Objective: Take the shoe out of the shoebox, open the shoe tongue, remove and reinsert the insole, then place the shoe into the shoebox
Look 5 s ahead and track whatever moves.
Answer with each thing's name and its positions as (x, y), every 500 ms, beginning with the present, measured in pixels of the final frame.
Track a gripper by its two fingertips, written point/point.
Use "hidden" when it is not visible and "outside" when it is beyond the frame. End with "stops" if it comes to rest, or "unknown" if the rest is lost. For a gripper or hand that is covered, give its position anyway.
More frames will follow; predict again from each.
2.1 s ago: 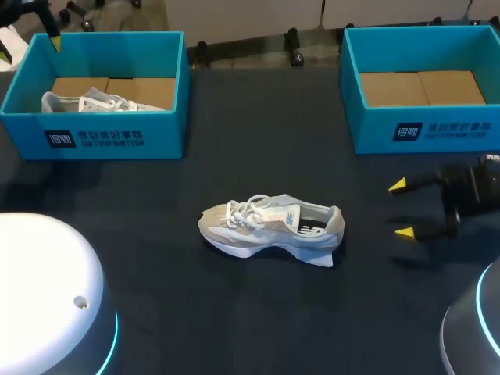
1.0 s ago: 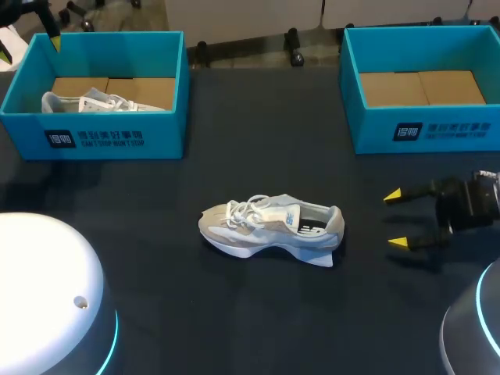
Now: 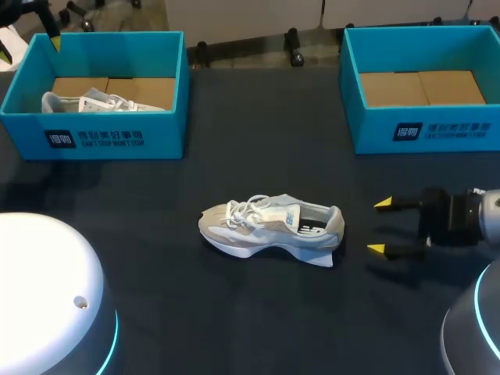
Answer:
robot's right gripper: (371, 247)/(377, 212) (354, 251)/(368, 217) (341, 254)/(359, 221) (338, 253)/(353, 220) (335, 251)/(348, 218) (328, 253)/(340, 220) (323, 252)/(334, 219) (318, 252)/(327, 219) (317, 249)/(324, 221) (321, 251)/(324, 222) (322, 253)/(323, 224)

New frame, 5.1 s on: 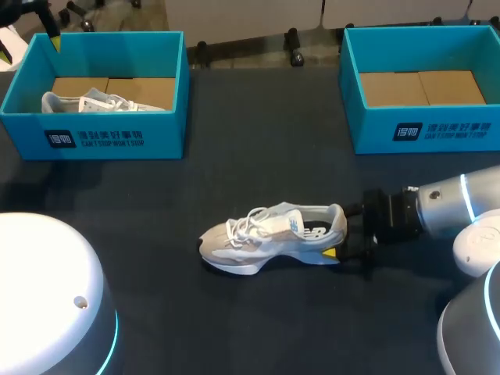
white and beige sneaker: (272, 237) (270, 242) (268, 243) stops
robot's left gripper: (55, 49)/(12, 61) (55, 49)/(12, 61) (55, 49)/(12, 61) (55, 49)/(12, 61) (57, 47)/(15, 62) (80, 45)/(44, 67) (98, 44)/(80, 72) (95, 44)/(88, 72) (98, 58)/(109, 83) (119, 80)/(141, 104) (140, 103)/(172, 121)

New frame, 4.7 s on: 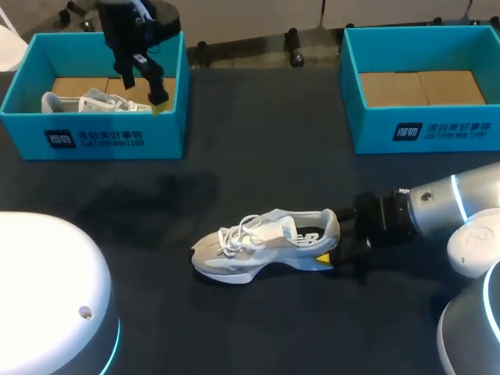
robot's left gripper: (132, 89)/(158, 112) (145, 115)/(181, 129) (167, 141)/(209, 148) (193, 166)/(235, 176) (220, 184)/(261, 196) (223, 182)/(264, 195) (229, 191)/(272, 200) (250, 206)/(293, 215) (260, 209)/(300, 222) (264, 217)/(304, 231) (257, 221)/(298, 235)

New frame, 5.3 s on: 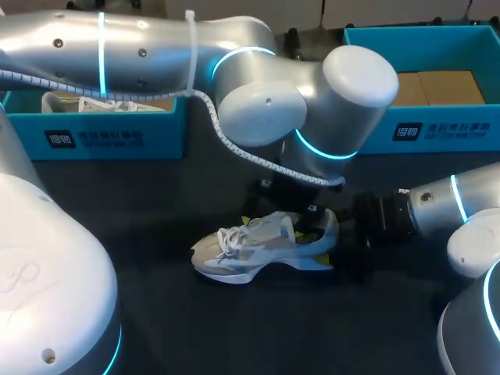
robot's left gripper: (249, 222)/(290, 233) (249, 228)/(282, 234) (260, 234)/(262, 235) (251, 231)/(253, 231) (231, 228)/(234, 228) (212, 231)/(214, 231) (203, 240)/(205, 240) (196, 248)/(203, 248) (182, 244)/(221, 241) (193, 226)/(236, 224) (215, 191)/(237, 194)

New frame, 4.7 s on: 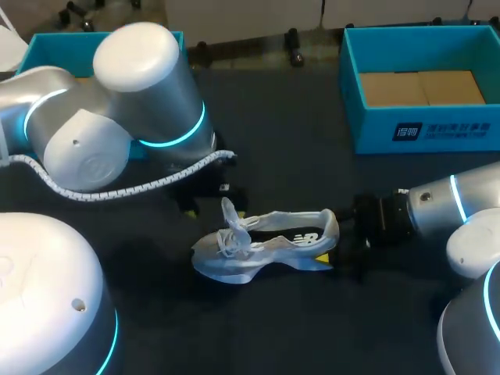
robot's left gripper: (199, 213)/(240, 214) (226, 182)/(235, 185) (252, 186)/(252, 186) (257, 182)/(257, 183) (264, 185)/(265, 186) (282, 197)/(282, 197) (294, 219)/(294, 219) (293, 227)/(293, 227) (294, 229)/(295, 229) (297, 239)/(297, 240) (292, 249)/(292, 249)

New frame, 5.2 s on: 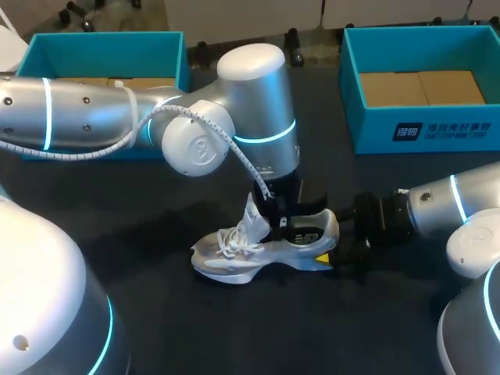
black and blue insole: (274, 242) (274, 242) (274, 242) (274, 242) (274, 242) (274, 242) (274, 242) (274, 241) (274, 239) (274, 236) (273, 232)
robot's left gripper: (289, 251)/(289, 252) (290, 250)/(289, 257) (290, 247)/(288, 260) (287, 242)/(287, 258) (283, 246)/(283, 251) (283, 247)/(283, 249) (282, 247)/(282, 249) (280, 246)/(280, 248) (276, 240)/(276, 242) (276, 232)/(276, 233) (281, 227)/(281, 229)

